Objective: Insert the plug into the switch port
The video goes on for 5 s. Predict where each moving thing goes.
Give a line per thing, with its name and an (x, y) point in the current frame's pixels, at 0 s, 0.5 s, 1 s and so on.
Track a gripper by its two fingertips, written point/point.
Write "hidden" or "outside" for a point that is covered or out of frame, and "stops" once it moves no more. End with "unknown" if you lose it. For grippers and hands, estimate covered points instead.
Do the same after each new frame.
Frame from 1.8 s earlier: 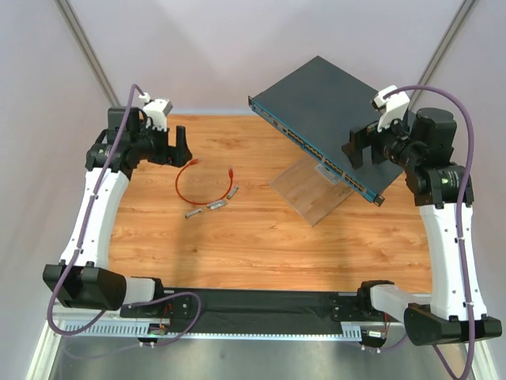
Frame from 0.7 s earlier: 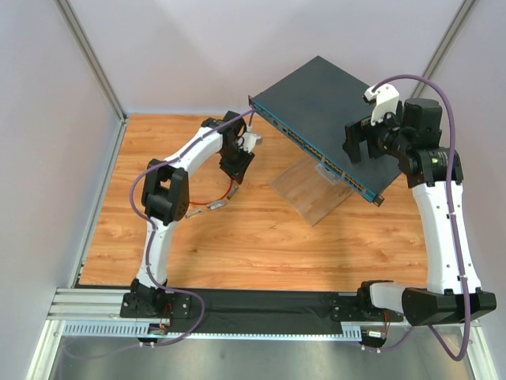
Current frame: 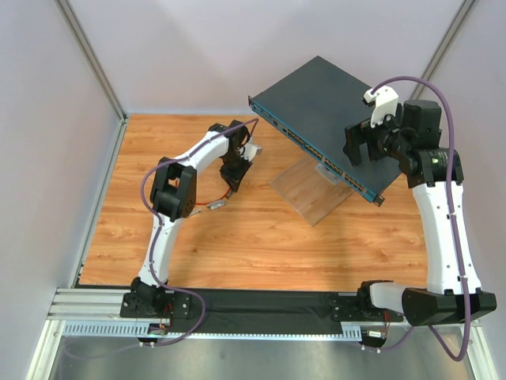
small silver transceiver plug: (232, 192) (229, 177) (249, 135) (250, 129) (251, 123) (252, 118) (261, 126) (271, 138) (263, 174) (252, 195) (253, 194)
robot's left gripper: (234, 190)/(236, 191) (234, 171)/(234, 171) (249, 127)/(249, 127) (249, 111)/(249, 111) (248, 111)/(248, 111) (248, 109)/(248, 109) (247, 106)/(247, 106) (223, 119)/(234, 134) (233, 178)/(238, 196) (240, 194)/(244, 207) (245, 196)/(248, 208)
robot's right gripper: (345, 149)/(375, 135) (341, 134)/(371, 118) (294, 138)/(310, 117) (260, 146)/(267, 123) (249, 139)/(254, 119) (237, 139)/(251, 115) (253, 116)/(253, 114) (276, 139)/(277, 138) (264, 173)/(264, 172) (252, 179)/(252, 178) (253, 178)/(252, 177)

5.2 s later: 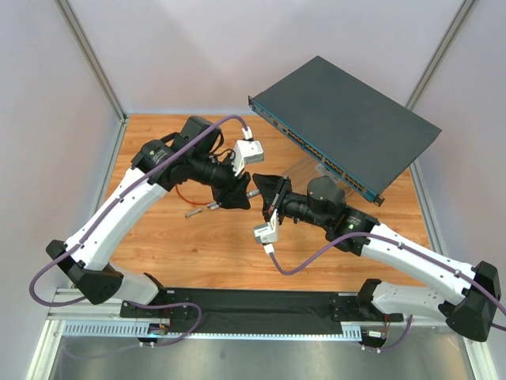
small silver transceiver plug: (253, 193) (255, 193) (258, 186) (270, 149) (281, 140) (279, 147) (275, 139) (278, 142) (278, 141) (276, 141) (274, 143)
robot's left gripper: (247, 196)/(250, 207) (251, 201)/(252, 203) (252, 194)/(253, 196) (265, 155)/(267, 157) (274, 147)/(275, 149) (272, 158)/(274, 160) (271, 148)/(272, 150) (274, 150)/(275, 152) (273, 148)/(274, 151) (266, 151)/(274, 164) (269, 152)/(272, 159)
robot's right gripper: (253, 178)/(252, 177) (256, 181)/(255, 180) (279, 180)/(281, 152) (339, 146)/(374, 123) (362, 144)/(394, 142) (357, 133)/(369, 137) (302, 122)/(309, 125) (283, 126)/(289, 128) (277, 134)/(279, 135) (274, 136)/(274, 137) (273, 136)/(273, 137)

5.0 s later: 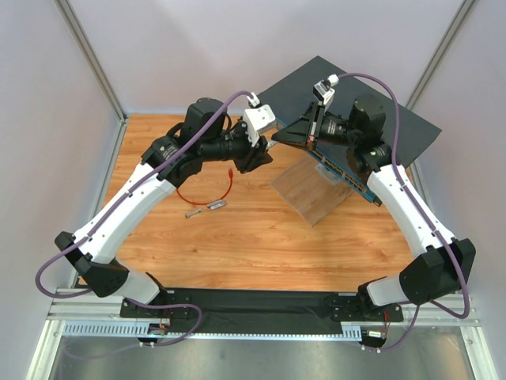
small silver transceiver plug: (274, 142) (274, 144) (278, 138) (278, 135) (274, 133) (275, 135) (278, 135) (282, 135) (285, 135) stops
robot's left gripper: (268, 152)/(272, 159) (269, 151)/(271, 155) (273, 148)/(275, 151) (273, 147)/(276, 149) (269, 144)/(272, 146) (269, 146)/(272, 148) (272, 144)/(274, 146) (275, 147)/(277, 149) (279, 149)/(281, 151) stops
robot's right gripper: (273, 136)/(273, 137) (273, 137)/(273, 137) (306, 106)/(315, 115) (387, 135)/(401, 149) (400, 167)/(406, 188) (404, 162)/(402, 180) (396, 160)/(395, 169) stops

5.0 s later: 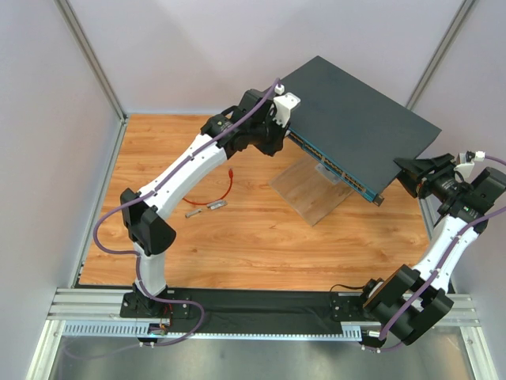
robot's left gripper: (279, 145)/(282, 147) (279, 146)/(281, 148) (279, 143)/(281, 145) (284, 140)/(287, 142) (287, 140)/(290, 142) (267, 147)/(273, 152) (280, 141)/(280, 141) (285, 135)/(285, 135) (287, 134)/(287, 134) (289, 133)/(289, 133) (258, 151)/(267, 157)

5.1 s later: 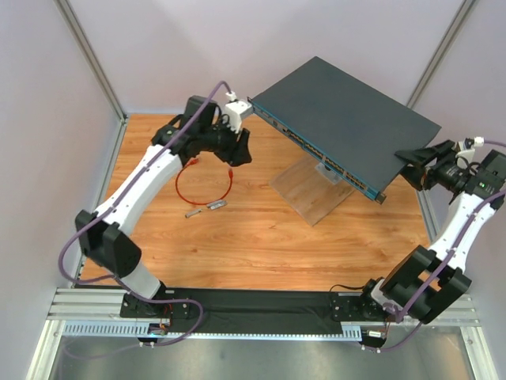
small silver transceiver plug: (193, 213) (193, 213) hidden hidden hidden (204, 205) (232, 190) (246, 220) (249, 224) (249, 217) (249, 205)
robot's left gripper: (243, 154)/(253, 161) (200, 206)/(208, 218) (184, 215)/(190, 226) (191, 205)/(196, 213) (191, 209)/(195, 217) (203, 204)/(203, 204) (233, 195)/(233, 195) (245, 226)/(245, 226) (247, 228)/(247, 228) (248, 229)/(248, 229) (217, 174)/(225, 186)
robot's right gripper: (397, 152)/(396, 166) (398, 149)/(409, 169) (411, 143)/(436, 156) (411, 134)/(437, 144) (410, 134)/(434, 143) (385, 132)/(407, 131) (304, 170)/(310, 151) (269, 213)/(264, 195) (260, 224)/(253, 210) (254, 221)/(253, 219) (259, 211)/(258, 210)

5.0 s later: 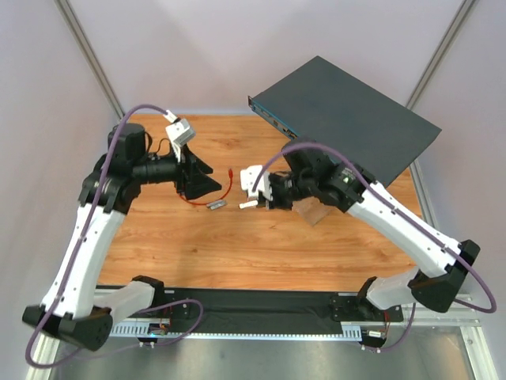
small silver transceiver plug: (249, 204) (239, 198) (232, 205) (231, 205) (233, 202) (239, 192) (256, 171) (274, 155) (290, 141) (291, 139) hidden
robot's left gripper: (213, 171)/(221, 186) (213, 203)/(216, 222) (220, 196)/(221, 210) (228, 201)/(228, 208) (229, 201)/(230, 205) (234, 196)/(235, 199) (262, 166)/(264, 169) (280, 155)/(282, 157) (283, 152)/(286, 154) stops
robot's right gripper: (257, 204)/(257, 203) (241, 204)/(241, 204) (237, 209)/(237, 208) (236, 209)/(236, 208) (236, 209)/(236, 209) (256, 165)/(267, 154) (357, 137)/(379, 137) (391, 157)/(404, 175) (391, 162)/(395, 182) (384, 161)/(387, 175) (384, 164)/(383, 175)

